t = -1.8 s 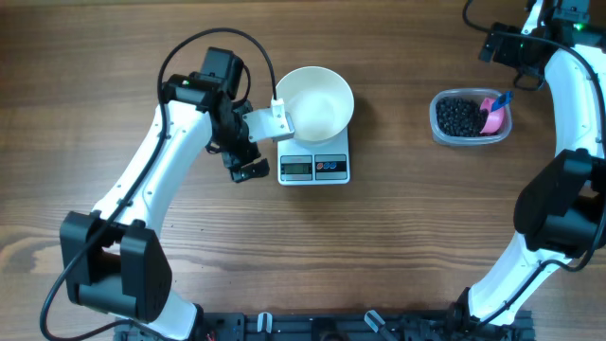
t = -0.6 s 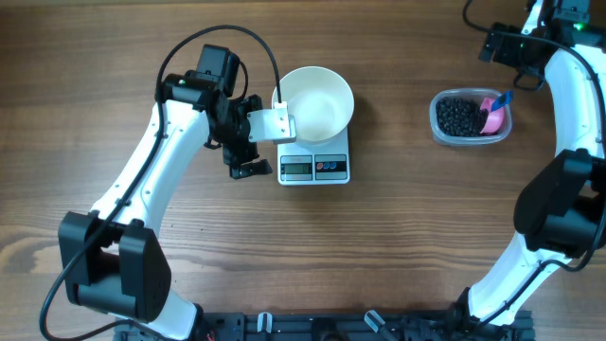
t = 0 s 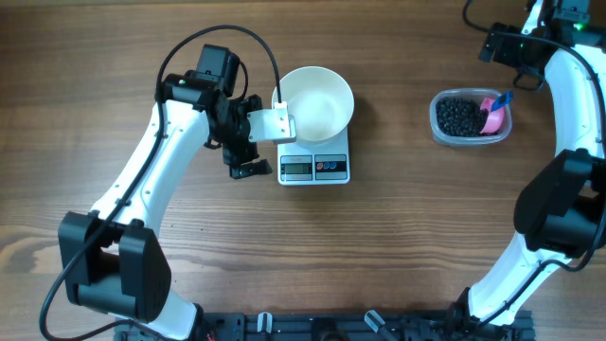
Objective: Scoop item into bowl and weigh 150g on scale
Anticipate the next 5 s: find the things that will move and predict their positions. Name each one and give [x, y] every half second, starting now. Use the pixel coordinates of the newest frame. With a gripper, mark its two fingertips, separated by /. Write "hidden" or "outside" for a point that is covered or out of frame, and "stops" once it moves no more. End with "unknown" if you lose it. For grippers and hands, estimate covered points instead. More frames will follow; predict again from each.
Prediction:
robot's right gripper: [487, 48]/[532, 62] [487, 48]/[532, 62] [486, 49]/[532, 63] [491, 75]/[540, 90] [493, 90]/[502, 92] [489, 77]/[512, 82] [489, 93]/[502, 96] [486, 93]/[504, 97] [493, 91]/[498, 92] [492, 99]/[496, 100] [494, 101]/[494, 102]

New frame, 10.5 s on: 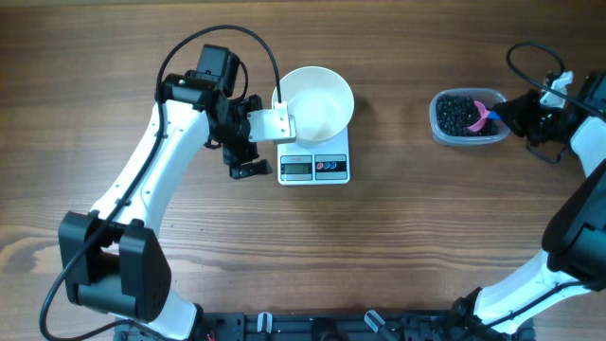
pink scoop with blue handle: [480, 117] [480, 117] [482, 118] [486, 120] [488, 117] [484, 108] [492, 114] [490, 108] [481, 104] [432, 93] [369, 81]
robot's right gripper: [494, 109]/[494, 109] [493, 108]/[494, 109] [496, 114]/[496, 114] [504, 115]/[504, 116] [508, 107]/[508, 108] [509, 101]/[509, 101] [518, 107]/[518, 108] [517, 103]/[517, 103] [507, 99]/[507, 100] [450, 79]/[450, 79] [389, 64]/[389, 64]

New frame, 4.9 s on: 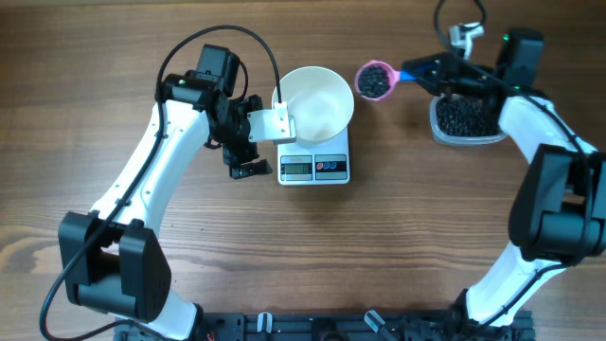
pink scoop with blue handle: [379, 81] [332, 81] [323, 86] [318, 87] [320, 85] [325, 81] [320, 77] [317, 80] [316, 78] [382, 85] [458, 103]
robot's right gripper: [401, 66]/[401, 67] [355, 66]/[355, 66] [334, 69]/[334, 69] [334, 81]/[334, 81] [335, 78]/[335, 77] [340, 72]/[340, 71] [328, 75]/[328, 74] [326, 77]/[327, 76] [316, 80]/[317, 79] [394, 63]/[395, 63] [485, 95]/[486, 95]

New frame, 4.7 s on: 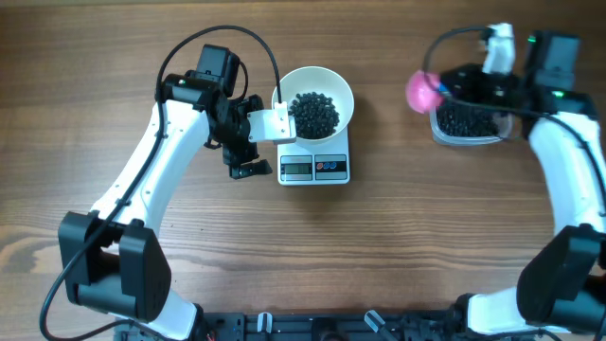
pink scoop with blue handle: [426, 91] [480, 112] [475, 115] [469, 114] [469, 114] [472, 114] [482, 115] [491, 111] [472, 102] [428, 89] [381, 88]
robot's right gripper: [443, 78]/[444, 78] [497, 99]/[498, 99] [478, 102]/[479, 102] [472, 101]/[473, 102] [478, 97]/[478, 97] [482, 100]/[483, 101] [504, 105]/[504, 106] [519, 103]/[519, 103] [502, 96]/[502, 97] [450, 76]/[450, 76] [402, 72]/[402, 73]

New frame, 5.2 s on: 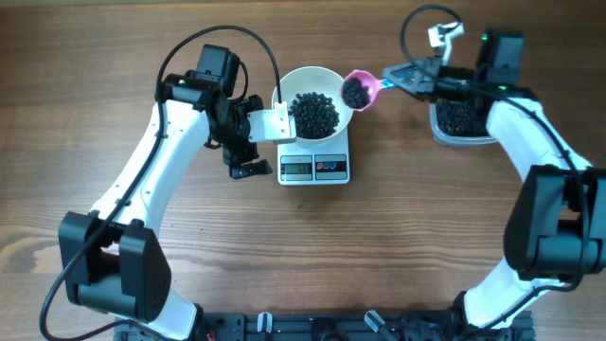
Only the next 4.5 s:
pink scoop with blue handle: [364, 89] [342, 83] [321, 76] [322, 80] [326, 83] [379, 86] [442, 106] [478, 114] [477, 116] [461, 117]
robot's right gripper: [380, 74]/[380, 74] [341, 74]/[342, 74] [328, 74]/[328, 73] [333, 68]/[333, 67] [334, 85]/[334, 84] [400, 59]/[400, 59] [466, 98]/[467, 98] [499, 97]/[499, 97] [487, 107]/[487, 108] [461, 96]/[462, 96]

